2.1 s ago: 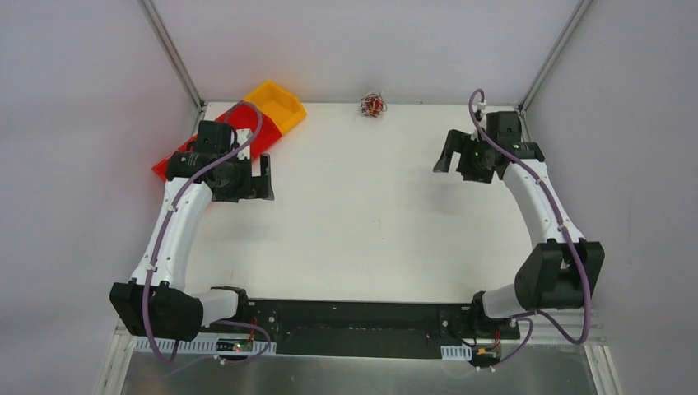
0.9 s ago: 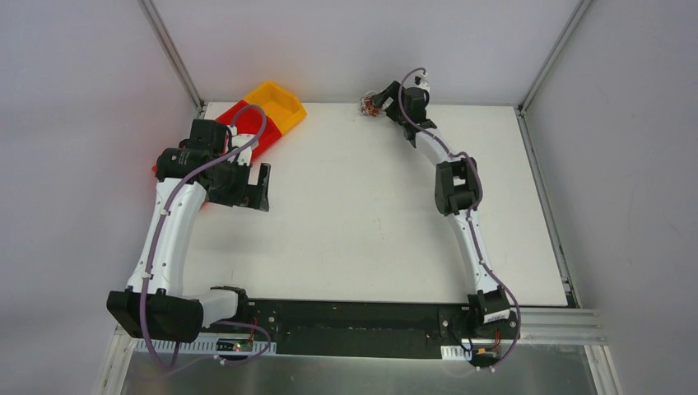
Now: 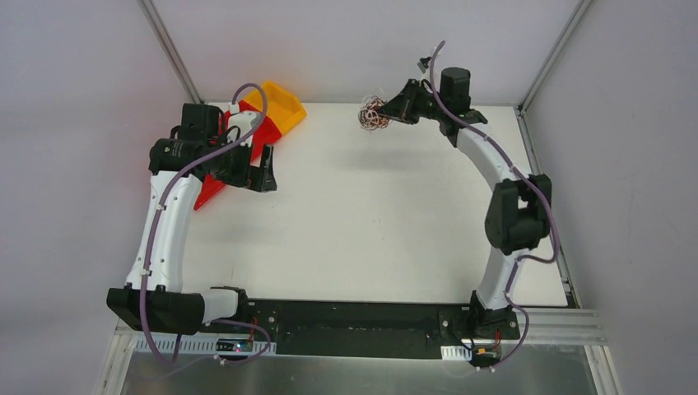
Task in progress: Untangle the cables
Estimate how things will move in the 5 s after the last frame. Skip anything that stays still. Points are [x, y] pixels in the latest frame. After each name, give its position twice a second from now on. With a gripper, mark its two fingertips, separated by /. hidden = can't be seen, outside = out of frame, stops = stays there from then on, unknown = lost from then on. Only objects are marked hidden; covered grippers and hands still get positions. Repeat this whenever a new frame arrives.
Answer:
tangled multicoloured cable bundle: [373, 113] [363, 167] [352, 216] [354, 216] [384, 175] [435, 193] [373, 176] [379, 168] [384, 183] [368, 210] [364, 220]
red cable: [373, 113] [363, 167] [352, 215] [354, 216] [382, 175] [434, 194] [370, 178] [367, 170] [360, 185] [352, 215] [356, 222]
dark brown cable: [373, 113] [363, 167] [352, 215] [352, 216] [352, 180] [426, 198] [360, 183] [357, 176] [352, 187] [343, 217] [352, 225]
yellow cable: [373, 113] [363, 167] [352, 215] [354, 216] [397, 173] [441, 189] [381, 169] [390, 162] [397, 181] [376, 208] [369, 219]
robot's left gripper: [245, 178]/[276, 186] [293, 203]/[315, 206] [328, 209]/[342, 209] [344, 211]/[344, 211] [292, 171]/[292, 171] [265, 173]/[280, 174] [355, 175]/[370, 191] [333, 169]/[334, 169] [313, 167]/[314, 167] [327, 205]/[344, 209] [355, 217]/[366, 215]
robot's right gripper: [376, 114]/[377, 114] [392, 183]/[409, 191] [361, 197]/[376, 204] [359, 210]/[361, 211] [418, 172]/[419, 172] [448, 180]/[449, 181] [377, 164]/[377, 164] [423, 141]/[424, 142] [426, 180]/[426, 181] [403, 198]/[421, 205] [371, 209]/[383, 213]

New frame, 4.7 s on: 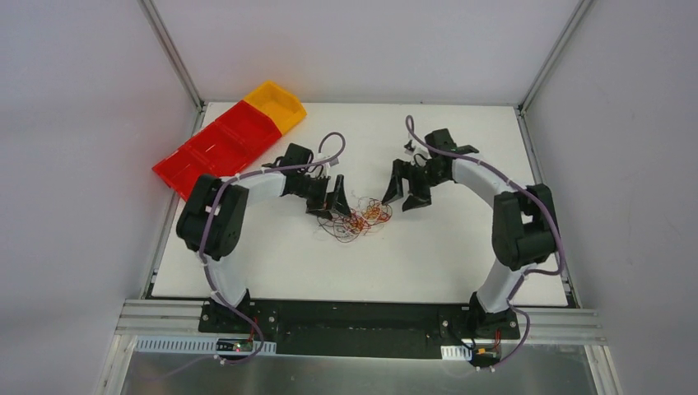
tangled multicoloured cable bundle: [364, 218] [363, 220] [396, 206] [430, 191] [454, 201] [465, 186] [460, 167] [454, 173] stops
red cable: [351, 224] [360, 222] [355, 165] [349, 108] [263, 42] [249, 34] [293, 97] [313, 180] [321, 206] stops
dark brown cable: [342, 226] [358, 224] [356, 170] [355, 116] [299, 65] [266, 55] [280, 105] [311, 180] [322, 204] stops
yellow cable: [371, 216] [368, 220] [394, 199] [421, 178] [428, 171] [432, 172] [435, 173] stops
robot's left gripper: [334, 216]/[352, 214] [365, 214]/[366, 214] [365, 140]/[365, 140] [334, 70]/[334, 70] [253, 5]/[253, 5] outside [304, 94]/[304, 94] [275, 177]/[287, 168] [296, 199]/[308, 192] [291, 196]/[297, 192] [286, 201]/[296, 193]
robot's right gripper: [383, 203]/[402, 208] [374, 208]/[381, 210] [409, 201]/[409, 201] [450, 200]/[451, 200] [476, 207]/[476, 207] [485, 186]/[486, 186] [466, 145]/[488, 149] [432, 179]/[454, 179] [345, 192]/[360, 193] [319, 196]/[338, 200] [312, 193]/[327, 195]

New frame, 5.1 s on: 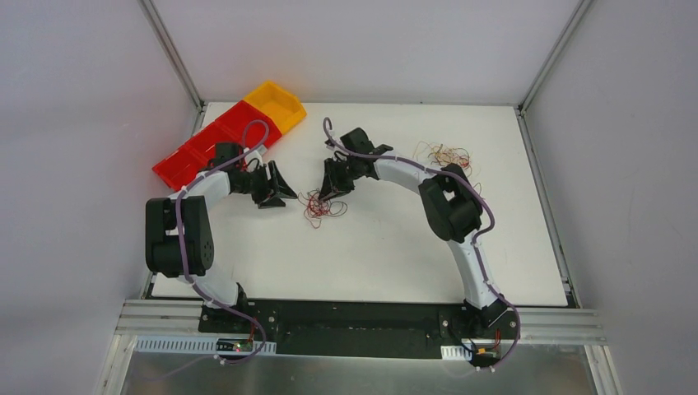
red cable: [320, 206] [323, 195] [324, 186] [328, 193] [332, 189] [336, 186] [338, 184] [325, 166] [289, 115] [225, 85] [194, 67]
dark brown cable: [323, 205] [327, 193] [328, 183] [332, 191] [335, 188] [338, 185] [343, 181] [353, 178] [367, 180] [375, 191] [389, 198]
robot's left gripper: [286, 202]/[296, 194] [281, 183]/[294, 185] [308, 182]/[312, 187] [320, 187]/[323, 191] [330, 191]/[330, 192] [334, 178]/[334, 178] [336, 177]/[336, 177] [329, 171]/[329, 171] [285, 109]/[285, 109] [213, 74]/[213, 73] [198, 72]/[198, 71]
robot's right gripper: [320, 199]/[323, 199] [331, 183]/[331, 183] [333, 181]/[333, 181] [334, 187]/[334, 187] [332, 190]/[332, 190] [341, 174]/[355, 172] [342, 180]/[352, 177] [374, 176]/[375, 176] [412, 197]/[412, 197] [437, 215]/[437, 215] [442, 223]/[442, 223]

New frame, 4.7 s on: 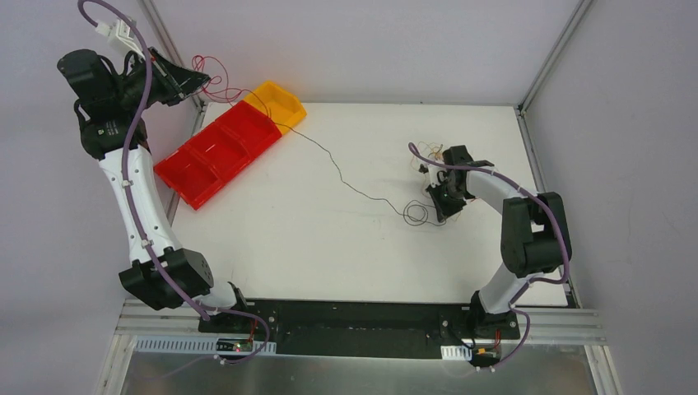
red cable: [216, 82] [175, 55] [188, 82] [209, 162] [191, 174] stops
dark brown cable: [378, 194] [398, 202] [422, 224] [405, 225] [391, 214] [349, 195] [337, 206] [335, 222] [329, 214] [289, 163] [236, 141]
robot's left gripper: [207, 73]/[207, 72] [162, 46]/[162, 46] [179, 77]/[180, 77] [204, 150]/[205, 150] [182, 159]/[187, 158] [188, 147]/[216, 142] [299, 181]/[319, 190] [324, 205]/[342, 221] [324, 215]/[326, 218] [288, 162]/[288, 163] [214, 114]/[214, 114]
robot's right gripper: [439, 220]/[439, 220] [450, 225]/[450, 225] [445, 226]/[445, 226] [420, 212]/[420, 212] [396, 196]/[396, 196] [360, 168]/[360, 168] [376, 187]/[394, 190] [402, 191]/[421, 195] stops

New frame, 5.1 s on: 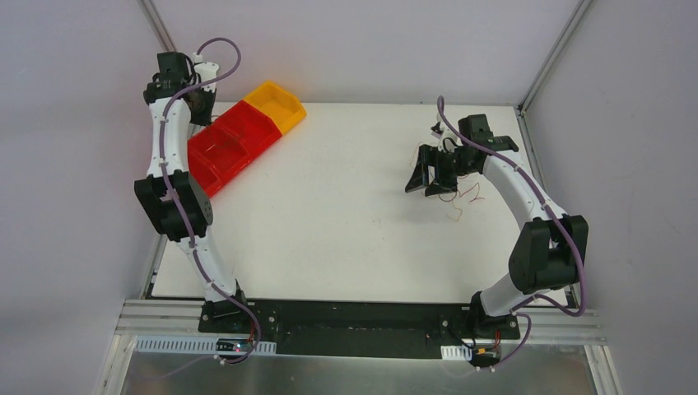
tangled multicoloured cable bundle: [452, 175] [452, 175] [452, 175] [419, 201] [388, 227] [389, 229] [390, 230] [392, 231] [392, 231] [389, 233] [381, 234]
dark brown cable: [219, 140] [224, 155] stops
yellow cable: [438, 170] [438, 170] [438, 170] [402, 208] [370, 246] [372, 247] [372, 248] [373, 249] [373, 249] [374, 247] [376, 237]
robot's left gripper: [209, 123]/[210, 123] [194, 124]/[222, 131] [240, 120]/[270, 129] [263, 146]/[286, 150] [321, 190]/[331, 211] [350, 209]/[349, 231] [362, 211]/[359, 228] [367, 210]/[361, 231] [361, 201]/[356, 226] [360, 227]/[360, 228] [367, 195]/[367, 196]
robot's right gripper: [407, 190]/[425, 193] [432, 173]/[455, 176] [450, 168]/[476, 170] [415, 184]/[416, 184] [389, 208]/[393, 206] [390, 216]/[403, 215] [390, 218]/[404, 219] stops

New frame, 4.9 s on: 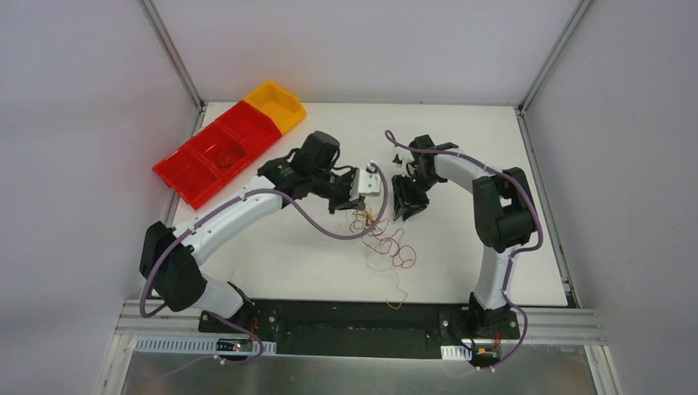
tangled multicoloured cable bundle: [382, 238] [378, 205] [375, 185] [375, 183] [384, 183] [397, 194] [401, 203] stops
yellow cable: [376, 242] [372, 200] [369, 175] [371, 173] [370, 161] [357, 115] [326, 116] [271, 121] [252, 119] stops
robot's left gripper: [365, 206]/[365, 207] [365, 154]/[365, 154] [374, 155]/[374, 156] [381, 146]/[381, 146] [379, 123]/[379, 123] [350, 43]/[350, 43] [312, 36]/[313, 36] [239, 66]/[239, 65] [220, 53]/[220, 53] [249, 83]/[249, 83] [277, 93]/[277, 93]
robot's right gripper: [394, 219]/[402, 219] [402, 195]/[419, 199] [381, 154]/[396, 146] [361, 164]/[374, 153] [372, 165]/[374, 164] [393, 204]/[396, 203] [392, 207]/[404, 204] [391, 210]/[411, 204] [393, 210]/[414, 204] [395, 206]/[416, 200] [396, 205]/[418, 200]

